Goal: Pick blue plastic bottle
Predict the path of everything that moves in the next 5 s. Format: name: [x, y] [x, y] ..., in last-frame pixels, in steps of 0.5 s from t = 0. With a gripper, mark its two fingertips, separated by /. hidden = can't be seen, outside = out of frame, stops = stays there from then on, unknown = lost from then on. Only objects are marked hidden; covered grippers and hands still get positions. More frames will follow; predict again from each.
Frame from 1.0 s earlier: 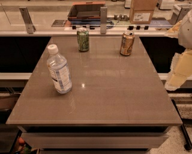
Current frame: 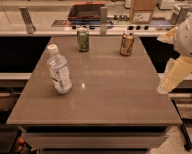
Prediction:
clear plastic bottle with blue label: [59, 71] [59, 71] [59, 71] [59, 71] [59, 71] [59, 71] [59, 71] [59, 71] [56, 75] stops
robot gripper: [160, 91]/[158, 38] [139, 97]/[139, 48] [119, 101]/[122, 55] [100, 97]/[107, 52] [83, 95]/[94, 51] [67, 93]/[80, 52] [53, 91]/[67, 51] [46, 86]/[60, 51] [43, 77]/[51, 57] [43, 75]/[50, 57] [41, 74]/[49, 57]

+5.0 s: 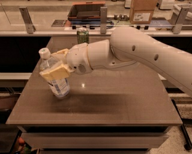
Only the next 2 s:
clear plastic bottle with blue label: [54, 75] [55, 71] [60, 58] [60, 43] [58, 28]
robot gripper: [41, 74]/[49, 57] [43, 70]/[50, 53] [49, 57]/[56, 40] [49, 42]/[56, 24] [47, 27]/[55, 7]

